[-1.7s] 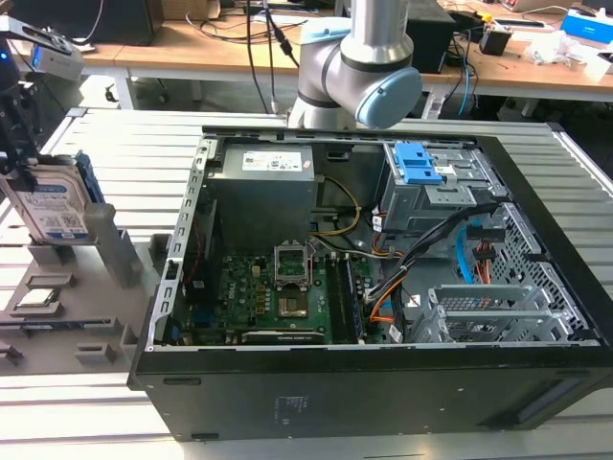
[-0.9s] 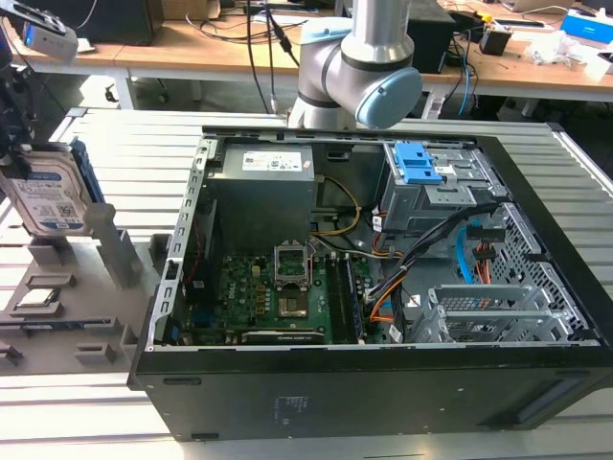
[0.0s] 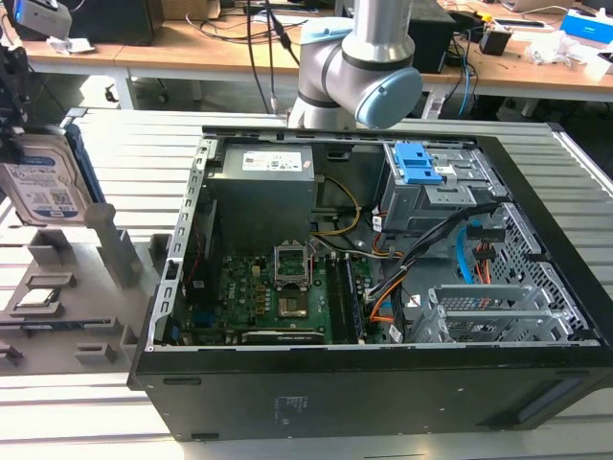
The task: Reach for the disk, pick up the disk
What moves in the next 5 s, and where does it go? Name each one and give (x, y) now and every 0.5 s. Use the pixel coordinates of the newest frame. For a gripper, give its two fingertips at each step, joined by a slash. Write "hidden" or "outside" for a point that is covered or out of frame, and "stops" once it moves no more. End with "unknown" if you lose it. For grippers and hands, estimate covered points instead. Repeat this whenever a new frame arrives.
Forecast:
hard disk in blue caddy: (43, 178) (39, 169) (36, 163) (33, 156) (30, 149) (27, 139) (23, 130) (19, 121) (16, 113) (13, 106) (10, 98)
gripper: (20, 143)/(7, 157) (16, 133)/(2, 146) (11, 124)/outside (8, 116)/outside (4, 109)/outside outside outside outside outside outside outside

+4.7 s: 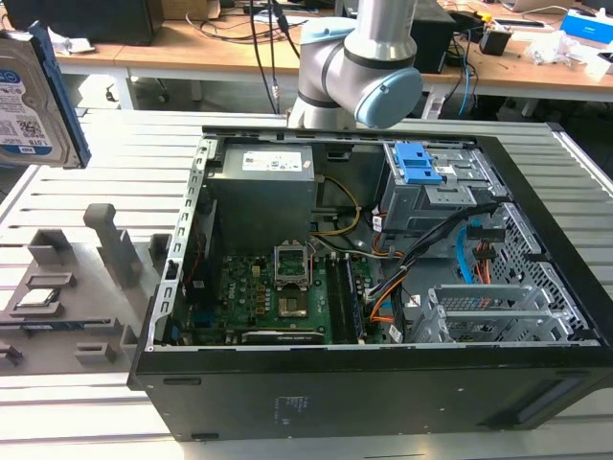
hard disk in blue caddy: (11, 103) (8, 95) (6, 88) (5, 82) (3, 76) (2, 71) (4, 66) (19, 66) (34, 66) (49, 66) (66, 66)
gripper: outside outside outside outside outside outside outside outside outside (13, 13)/outside (36, 14)/(20, 24)

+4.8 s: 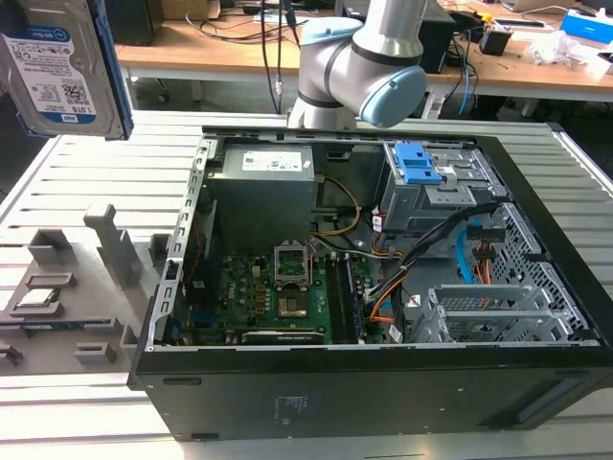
hard disk in blue caddy: (58, 66) (77, 66) (96, 66) (114, 66) (137, 66) (162, 66) (182, 66) (202, 66) (221, 66) (237, 66) (252, 66)
gripper: (29, 14)/(12, 24) (48, 14)/(33, 24) (70, 14)/(56, 24) (92, 15)/(79, 25) (117, 15)/(106, 25) (142, 16)/(132, 25) (162, 16)/(154, 26) (187, 16)/(180, 26) (201, 17)/(195, 26) (220, 17)/(215, 27) (236, 17)/(232, 27)

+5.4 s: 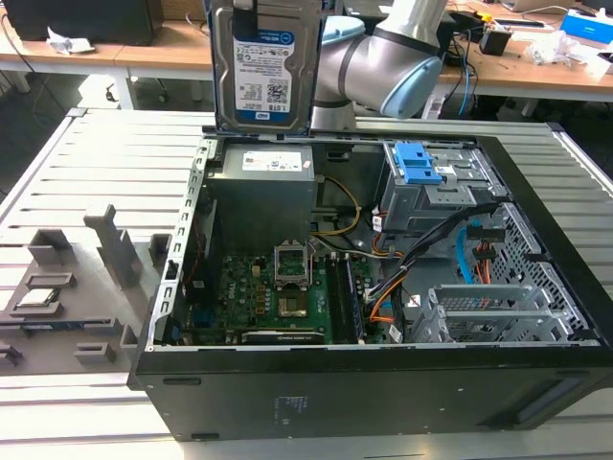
hard disk in blue caddy: (265, 66) (281, 66) (298, 66) (314, 66) (329, 66) (341, 66) (348, 66) (355, 66) (357, 67) stops
gripper: (250, 18)/(247, 27) (269, 18)/(267, 28) (285, 18)/(283, 28) (300, 19)/(299, 28) (317, 19)/(317, 28) (332, 19)/(333, 29) (342, 19)/(343, 29) stops

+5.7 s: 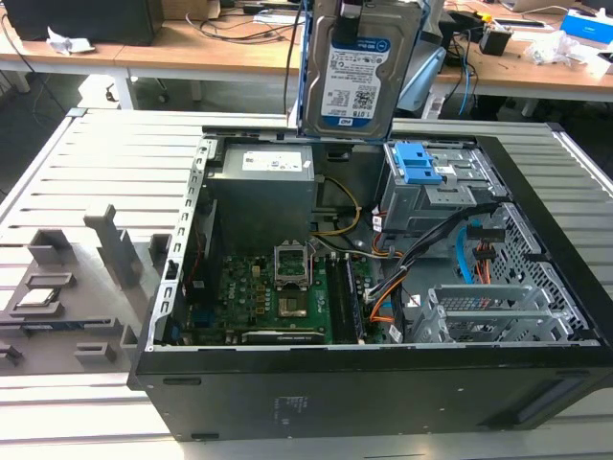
hard disk in blue caddy: (359, 72) (360, 74) (361, 76) (362, 79) (363, 81) (365, 84) (366, 87) (367, 89) (368, 92) (368, 94) (369, 97)
gripper: (345, 25)/(346, 35) (345, 26)/(347, 36) (346, 28)/(347, 38) (347, 31)/(348, 41) (347, 33)/(349, 44) (348, 36)/(350, 47) (349, 38)/(351, 50) (350, 41)/(352, 53) (351, 43)/(353, 55) (351, 45)/(354, 57) (352, 48)/(355, 60)

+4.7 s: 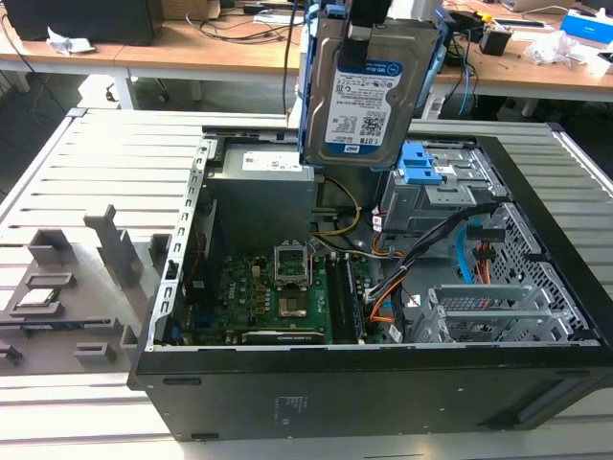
hard disk in blue caddy: (369, 95) (370, 97) (371, 100) (373, 105) (376, 112) (379, 121) (382, 130) (385, 138) (388, 145) (391, 153) (395, 161)
gripper: (352, 46)/(354, 58) (353, 49)/(355, 61) (354, 52)/(356, 65) (355, 55)/(357, 68) (357, 61)/(360, 75) (360, 71)/(363, 86) (363, 78)/(366, 95) (364, 84)/(368, 101) (367, 90)/(370, 109) (369, 97)/(373, 116) (372, 106)/(376, 127)

